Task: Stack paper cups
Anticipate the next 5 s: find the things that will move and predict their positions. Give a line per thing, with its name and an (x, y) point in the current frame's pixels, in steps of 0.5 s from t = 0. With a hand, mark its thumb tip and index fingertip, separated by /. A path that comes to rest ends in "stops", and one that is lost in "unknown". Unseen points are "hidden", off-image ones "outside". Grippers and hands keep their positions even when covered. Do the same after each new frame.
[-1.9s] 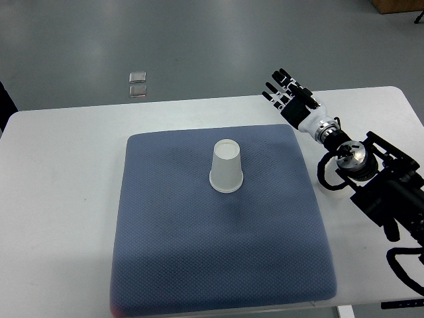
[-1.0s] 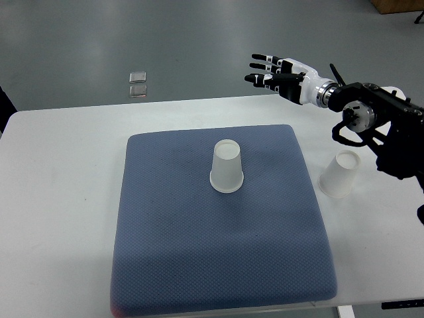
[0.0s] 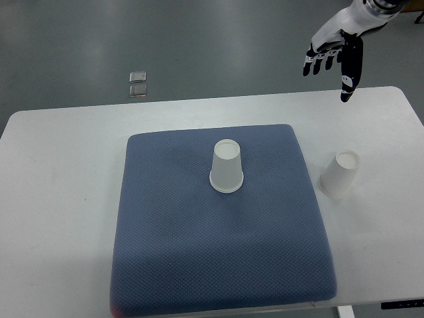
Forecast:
white paper cup: (339, 174) (339, 174) (339, 174) (339, 174) (339, 174) (339, 174) (339, 174) (338, 174) (326, 158) (297, 133) (267, 109)
black and white robot hand: (344, 100)/(305, 74) (357, 105)/(315, 77) (365, 129)/(329, 103) (367, 154)/(339, 129) (360, 169)/(339, 142) (359, 175)/(339, 146) (355, 176)/(335, 150) (353, 175)/(337, 151) (343, 156)/(325, 134) (315, 130)/(292, 107) (286, 104)/(258, 79)

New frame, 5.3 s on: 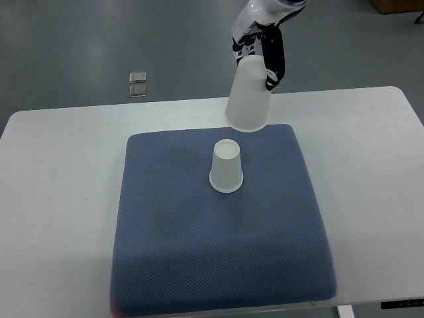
white paper cup: (249, 95) (232, 112) (224, 124) (228, 127) (231, 130) (231, 135) (229, 148) (227, 160) stops
black and white robot hand: (269, 88)/(238, 63) (250, 106)/(221, 82) (240, 118)/(213, 95) (244, 122)/(219, 99) (247, 126)/(223, 102) (248, 129)/(224, 106) (248, 133)/(225, 114) (248, 136)/(227, 122) (235, 115)/(219, 95) (203, 63)/(202, 36) (256, 30)/(264, 17)

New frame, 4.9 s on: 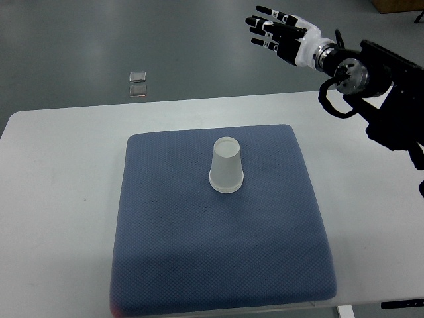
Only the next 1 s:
black and white robot hand: (247, 21)/(258, 8) (293, 66)/(288, 52) (298, 76)/(292, 62)

